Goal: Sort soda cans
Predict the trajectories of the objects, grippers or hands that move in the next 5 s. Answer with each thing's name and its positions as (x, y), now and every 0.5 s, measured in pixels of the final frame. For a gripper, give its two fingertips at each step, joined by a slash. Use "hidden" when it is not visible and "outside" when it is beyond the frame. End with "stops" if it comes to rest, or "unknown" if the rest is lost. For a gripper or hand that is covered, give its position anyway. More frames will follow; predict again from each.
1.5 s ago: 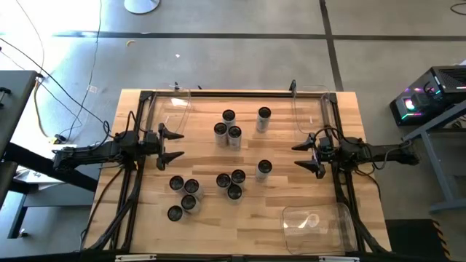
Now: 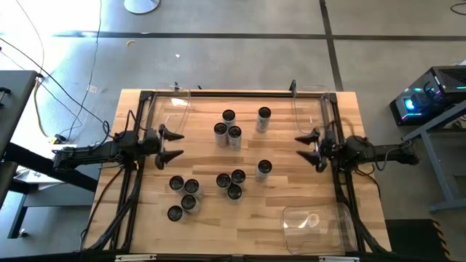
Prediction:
silver can with black top: (263, 171) (263, 171) (263, 171) (263, 171) (263, 171) (263, 171) (263, 170) (271, 176) (287, 201) (301, 229) (301, 233)
robot's left gripper: (184, 137)/(184, 151) (183, 134)/(182, 146) (182, 131)/(182, 143) (182, 131)/(182, 143) (182, 131)/(182, 143) (182, 131)/(182, 143) (182, 131)/(182, 143) (182, 132)/(182, 143) (182, 131)/(183, 143) (180, 127)/(181, 139) (180, 126)/(181, 138)
robot's right gripper: (296, 149)/(295, 138) (299, 137)/(299, 128) (292, 157)/(290, 144) (282, 159)/(280, 142) (266, 165)/(265, 148) (258, 174)/(258, 156) (260, 172)/(261, 158) (266, 173)/(267, 161) (299, 210)/(296, 195) (303, 233)/(303, 218) (298, 237)/(300, 223)

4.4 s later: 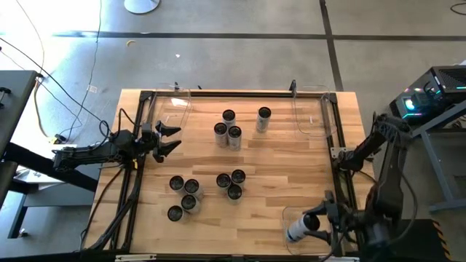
silver can with black top: (301, 228) (301, 232) (300, 237) (297, 241) (297, 244) stops
robot's right gripper: (304, 232)/(303, 216) (298, 235)/(300, 222) (295, 242)/(296, 228) (294, 248)/(294, 232) (293, 251)/(294, 232) (292, 251)/(293, 233) (292, 251)/(292, 232) (287, 246)/(288, 228) (287, 250)/(287, 232) (292, 260)/(288, 239) (282, 225)/(280, 207)

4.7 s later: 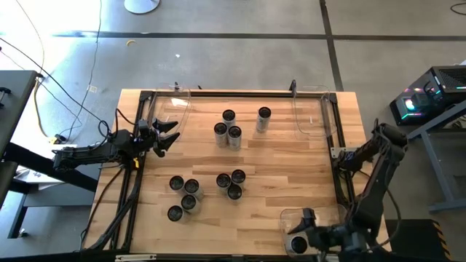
robot's right gripper: (292, 255)/(287, 234) (281, 217)/(277, 199) (287, 214)/(283, 201) (285, 215)/(283, 207) (284, 210)/(284, 210) (285, 207)/(285, 207) (289, 207)/(289, 207) (289, 208)/(288, 207) (289, 208)/(288, 204) (285, 209)/(284, 198) (286, 202)/(284, 190)

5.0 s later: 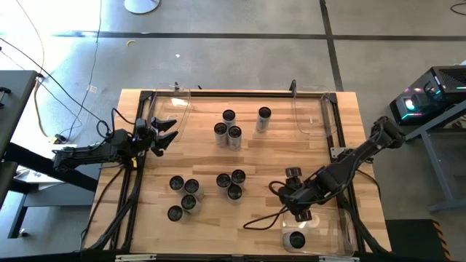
silver can with black top: (263, 120) (263, 120) (263, 120) (263, 120) (263, 120) (264, 121) (275, 115) (301, 106) (320, 113) (321, 122) (320, 125)
robot's right gripper: (286, 202)/(284, 190) (264, 147)/(265, 135) (254, 125)/(257, 110) (257, 115)/(263, 102) (259, 120)/(264, 107) (261, 119)/(265, 110) (271, 113)/(275, 103) (302, 101)/(310, 91) (317, 106)/(326, 99) (320, 120)/(329, 113) (319, 123)/(328, 115)

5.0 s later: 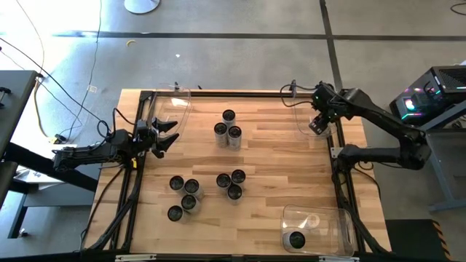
silver can with black top: (320, 125) (319, 128) (320, 129) (322, 130) (323, 130) (324, 132) stops
robot's right gripper: (319, 123)/(328, 115) (315, 124)/(324, 117) (318, 125)/(327, 117) (317, 127)/(325, 119) (319, 129)/(327, 120) (319, 130)/(329, 122) (315, 121)/(326, 112) (273, 114)/(278, 103) (252, 142)/(253, 128) (231, 138)/(234, 122) (228, 136)/(233, 122)

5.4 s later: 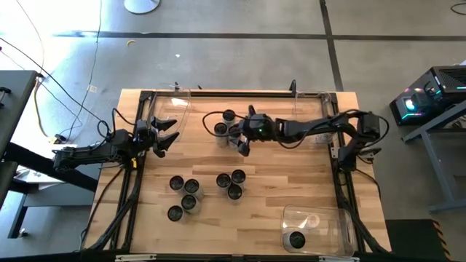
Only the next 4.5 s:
silver can with black top: (234, 138) (243, 138) (272, 157) (298, 193) (304, 213) (298, 217) (297, 218) stops
robot's left gripper: (177, 121)/(180, 133) (177, 121)/(180, 133) (177, 121)/(180, 133) (176, 120)/(178, 131) (174, 118)/(175, 129) (171, 115)/(173, 125) stops
robot's right gripper: (230, 140)/(234, 127) (232, 134)/(236, 123) (273, 161)/(275, 148) (305, 198)/(304, 184) (301, 219)/(301, 204) (296, 222)/(295, 208) (293, 222)/(291, 205) (293, 224)/(291, 206) (294, 227)/(290, 208) (276, 184)/(280, 165)

